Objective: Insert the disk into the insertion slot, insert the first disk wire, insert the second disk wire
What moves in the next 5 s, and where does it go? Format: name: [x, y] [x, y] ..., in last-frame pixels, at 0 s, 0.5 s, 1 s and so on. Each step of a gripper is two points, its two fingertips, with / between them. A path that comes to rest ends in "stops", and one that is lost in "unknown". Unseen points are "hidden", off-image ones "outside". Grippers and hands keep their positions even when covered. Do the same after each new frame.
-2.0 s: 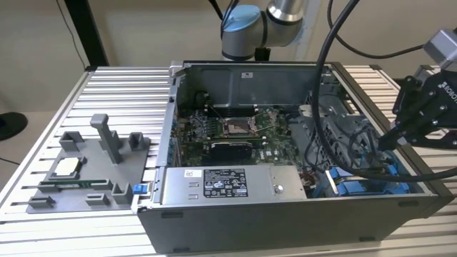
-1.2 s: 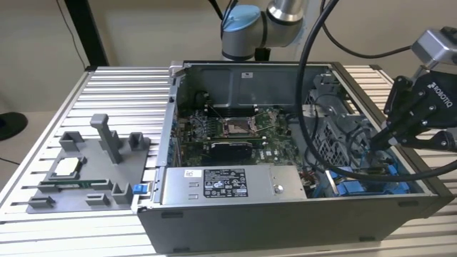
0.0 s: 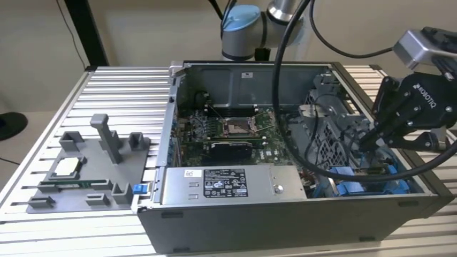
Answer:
gripper: [366, 145]/[366, 145] [370, 147]/[370, 147] [373, 149]/[373, 149] [377, 151]/[377, 151] [377, 152]/[377, 152] [378, 153]/[378, 153] [375, 154]/[375, 154] [372, 156]/[372, 156] stops

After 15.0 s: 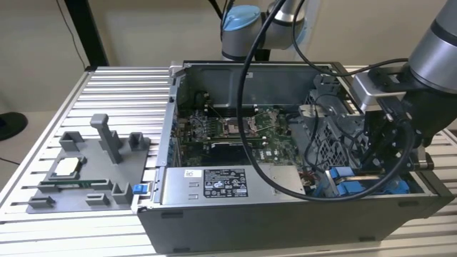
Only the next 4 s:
gripper: [368, 163]/[368, 163] [368, 163]/[368, 163] [367, 163]/[367, 163] [366, 165]/[366, 165] [365, 166]/[365, 166] [358, 142]/[382, 185] [361, 136]/[387, 180] [366, 128]/[393, 172] [368, 124]/[397, 168]

